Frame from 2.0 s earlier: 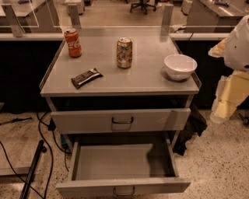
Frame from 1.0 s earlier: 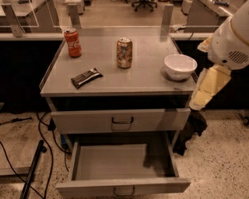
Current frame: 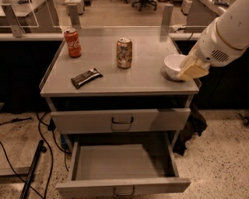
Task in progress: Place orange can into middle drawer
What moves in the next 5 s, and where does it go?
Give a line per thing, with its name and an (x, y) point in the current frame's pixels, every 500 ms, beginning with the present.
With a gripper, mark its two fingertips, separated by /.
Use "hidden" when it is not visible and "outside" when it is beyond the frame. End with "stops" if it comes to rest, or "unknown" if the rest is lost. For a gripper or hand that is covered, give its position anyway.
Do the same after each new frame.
robot gripper: (180, 77)/(181, 66) (170, 73)/(171, 65) (160, 69)/(160, 64) (151, 64)/(150, 61) (141, 59)/(142, 56) (138, 58)/(139, 55) (134, 57)/(136, 54) (127, 62)/(132, 50) (119, 66)/(128, 45) (116, 65)/(124, 45) (114, 64)/(122, 45)

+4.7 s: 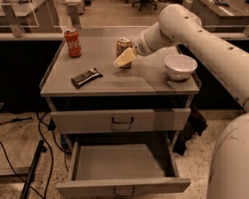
orange can: (124, 53) (124, 53) (123, 53) (121, 54) (120, 54) (121, 54) (125, 54) (131, 62) (134, 64) (140, 70) (150, 86)
robot gripper: (115, 65)/(124, 45) (113, 63)/(122, 45) (113, 61)/(120, 47) (114, 58)/(118, 50) (114, 57)/(118, 51) (116, 57)/(119, 50) (120, 58)/(123, 50) (125, 66)/(129, 57) (128, 69)/(132, 59) (134, 76)/(138, 64) (144, 93)/(147, 78)

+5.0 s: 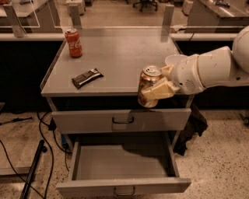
orange can: (150, 86) (151, 101) (152, 116) (151, 130) (149, 139) (146, 149) (144, 154) (141, 156) (138, 157) (135, 159) (134, 160)
robot gripper: (144, 93)/(147, 78) (144, 109)/(148, 93) (145, 124)/(148, 109) (144, 138)/(148, 122) (142, 147)/(145, 132) (140, 157)/(142, 142) (139, 161)/(140, 147) (137, 163)/(138, 149) (134, 164)/(135, 151) (132, 165)/(133, 152) (131, 166)/(132, 153)

